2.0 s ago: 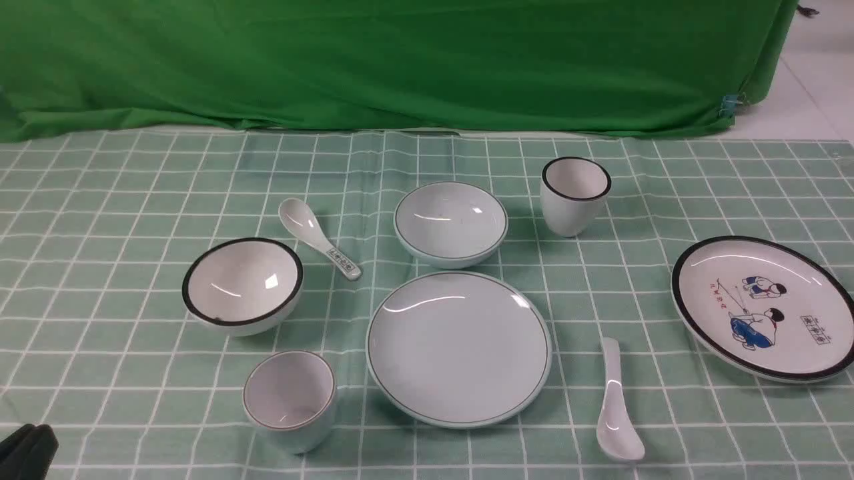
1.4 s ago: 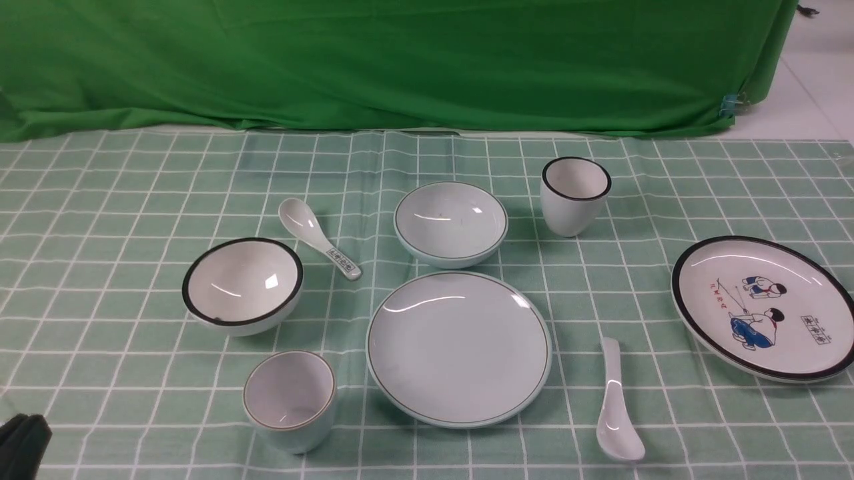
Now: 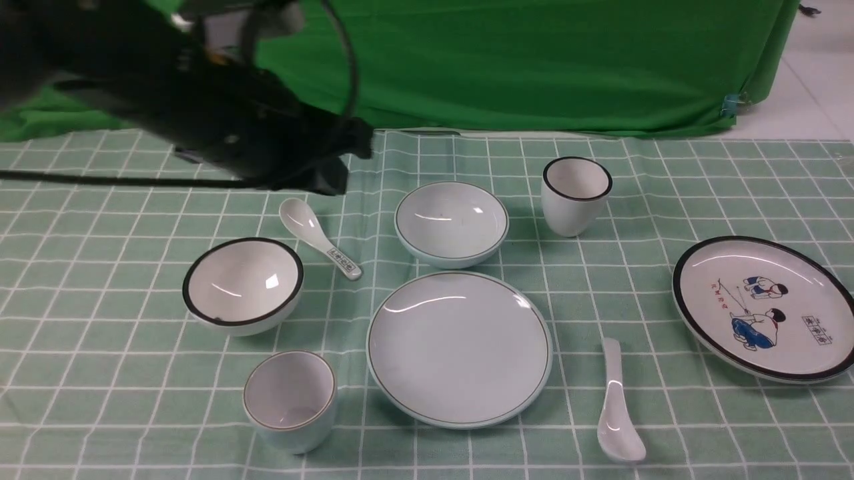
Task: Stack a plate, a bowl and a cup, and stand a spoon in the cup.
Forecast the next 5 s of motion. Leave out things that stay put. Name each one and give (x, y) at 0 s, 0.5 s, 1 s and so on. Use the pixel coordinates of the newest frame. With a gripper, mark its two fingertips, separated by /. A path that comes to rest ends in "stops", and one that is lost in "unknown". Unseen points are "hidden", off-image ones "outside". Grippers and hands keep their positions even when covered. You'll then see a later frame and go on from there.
pale blue bowl: (451, 225) (451, 225) (451, 225) (450, 201) (454, 232) (458, 280) (463, 327) stops
pale blue cup: (290, 401) (290, 401) (290, 401) (290, 401) (290, 401) (290, 401) (290, 401) (288, 400) (284, 396) (378, 285) (443, 296)
robot's left gripper: (340, 182)/(340, 182) (393, 167)/(410, 168) (388, 240)/(424, 240) (398, 187)/(402, 187) (409, 309)/(412, 309) (417, 308)/(425, 309) (309, 291)/(353, 301) (216, 372)/(264, 370) (239, 395)/(260, 394) (325, 265)/(328, 265) (425, 291)/(427, 292)

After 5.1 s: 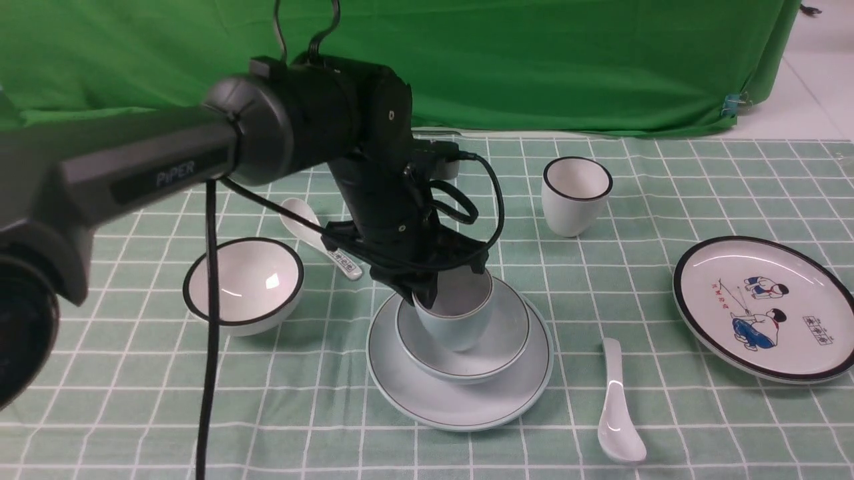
plain white ceramic spoon: (618, 405) (618, 405) (621, 404) (638, 396) (524, 193) (479, 236) (454, 267) stops
robot's left gripper: (424, 297)/(426, 298) (414, 287)/(441, 292) (350, 162)/(354, 163) (233, 187)/(234, 188) (210, 186)/(211, 186) (205, 181)/(206, 182) (204, 180)/(205, 181) (207, 175)/(208, 175) (149, 230)/(150, 230) outside outside
robot's right gripper: outside (791, 324)/(830, 319) (619, 353)/(669, 347) (588, 347)/(603, 342) (514, 133)/(533, 129) (457, 183)/(474, 178) (435, 201)/(471, 187) (793, 196)/(797, 195) outside outside outside

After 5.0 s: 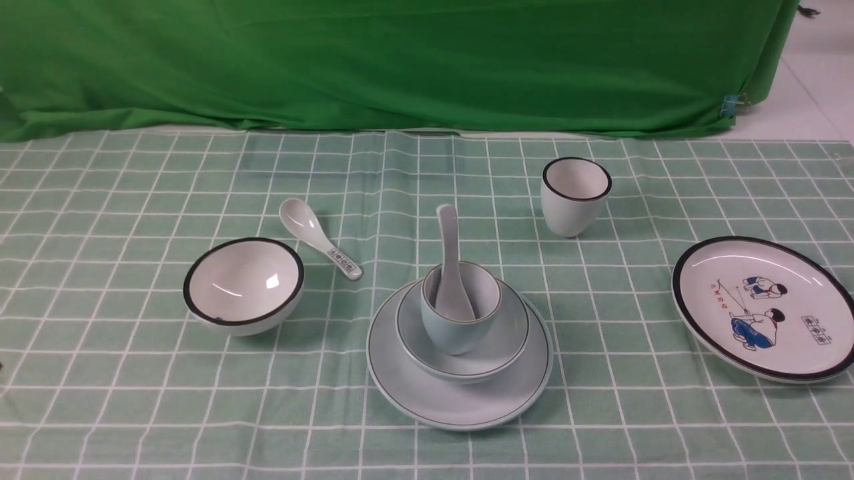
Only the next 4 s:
robot's left gripper: outside (9, 405)/(10, 405) (26, 433)/(28, 433) stops

